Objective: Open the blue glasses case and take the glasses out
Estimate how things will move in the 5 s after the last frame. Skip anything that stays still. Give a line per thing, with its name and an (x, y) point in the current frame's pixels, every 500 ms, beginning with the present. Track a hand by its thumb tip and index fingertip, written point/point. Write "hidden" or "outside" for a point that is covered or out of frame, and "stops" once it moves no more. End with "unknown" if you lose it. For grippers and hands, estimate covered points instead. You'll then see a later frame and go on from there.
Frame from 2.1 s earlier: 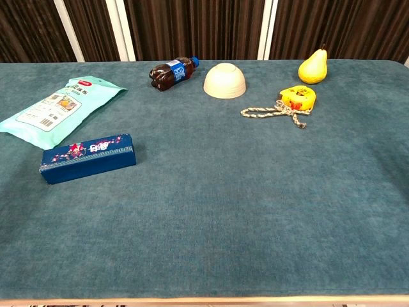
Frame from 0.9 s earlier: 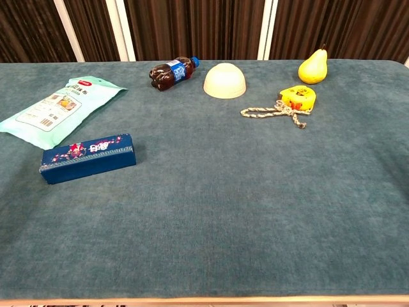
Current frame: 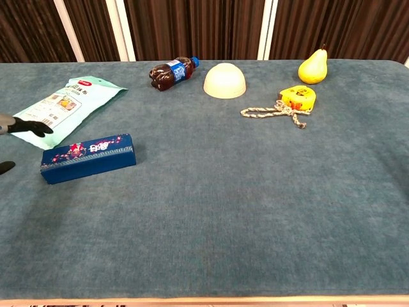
blue glasses case: (88, 159) (96, 161) (111, 169) (112, 169) (112, 169) (111, 168) (109, 166) stops
left robot hand: (15, 164)/(53, 132) (33, 190)/(73, 155) (50, 212)/(101, 176) (89, 183)/(137, 142) (109, 165)/(150, 134) (87, 162)/(124, 135) (62, 164)/(101, 136) (45, 168)/(87, 139) (45, 161)/(85, 113) (56, 161)/(99, 116) (62, 163)/(106, 123)

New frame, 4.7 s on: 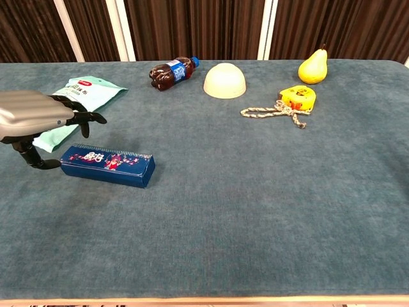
blue glasses case: (107, 166) (107, 166) (107, 166) (108, 165) (109, 164) (110, 164) (113, 163) (115, 159) (118, 156) stops
left robot hand: (61, 163)/(107, 122) (63, 163)/(106, 124) (65, 164)/(107, 125) (68, 164)/(111, 127) (72, 162)/(112, 128) (74, 161)/(112, 128) (82, 154)/(117, 125) (98, 138)/(127, 109) (90, 129)/(119, 96) (52, 140)/(89, 106) (44, 165)/(85, 136)

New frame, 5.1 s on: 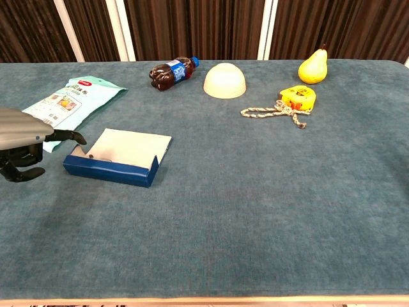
blue glasses case: (120, 157) (108, 161) (90, 186) (85, 197) (84, 199) (79, 200) (51, 218) (36, 229) (32, 231) stops
wire-frame glasses: (112, 166) (105, 169) hidden (104, 196) (104, 196) (101, 198) (71, 200) (44, 205) (38, 207) stops
left robot hand: (45, 170)/(86, 143) (32, 181)/(63, 164) (35, 224)/(71, 207) (75, 199)/(123, 172) (100, 174)/(141, 156) (103, 171)/(134, 161) (45, 171)/(73, 167) (6, 188)/(25, 178) (0, 179)/(16, 163) (18, 180)/(36, 162) (32, 194)/(47, 177)

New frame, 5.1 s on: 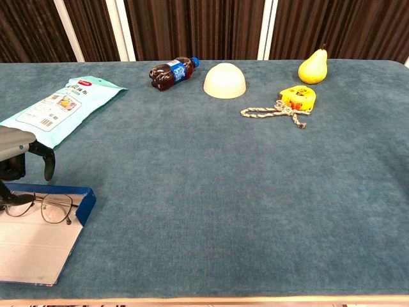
blue glasses case: (32, 231) (32, 231) (32, 231) (36, 216) (69, 182) (95, 161) (93, 155) (91, 155) (88, 156) (92, 159) (92, 159)
wire-frame glasses: (38, 207) (38, 207) (38, 207) (43, 191) (74, 160) (97, 141) (94, 138) (86, 156) (77, 185) stops
left robot hand: (35, 198)/(48, 180) (38, 194)/(48, 184) (37, 194)/(45, 185) (42, 178)/(49, 169) (73, 148)/(79, 139) (96, 130)/(101, 120) (94, 123)/(97, 114) (91, 123)/(95, 114) (86, 126)/(90, 112) (76, 134)/(84, 111) (50, 168)/(55, 157)

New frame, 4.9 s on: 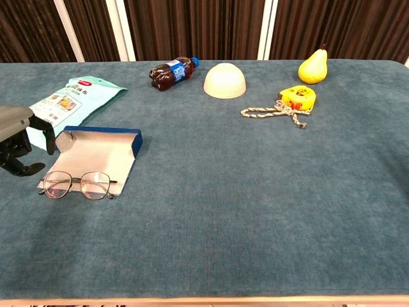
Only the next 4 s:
wire-frame glasses: (77, 185) (77, 185) (77, 185) (75, 186) (89, 179) (142, 173) (180, 187) (178, 191) (178, 191)
left robot hand: (45, 165)/(50, 154) (69, 178)/(74, 169) (76, 180)/(79, 173) (76, 181)/(78, 177) (88, 173)/(90, 171) (141, 167)/(142, 164) (176, 180)/(180, 168) (158, 157)/(164, 139) (3, 130)/(32, 70)

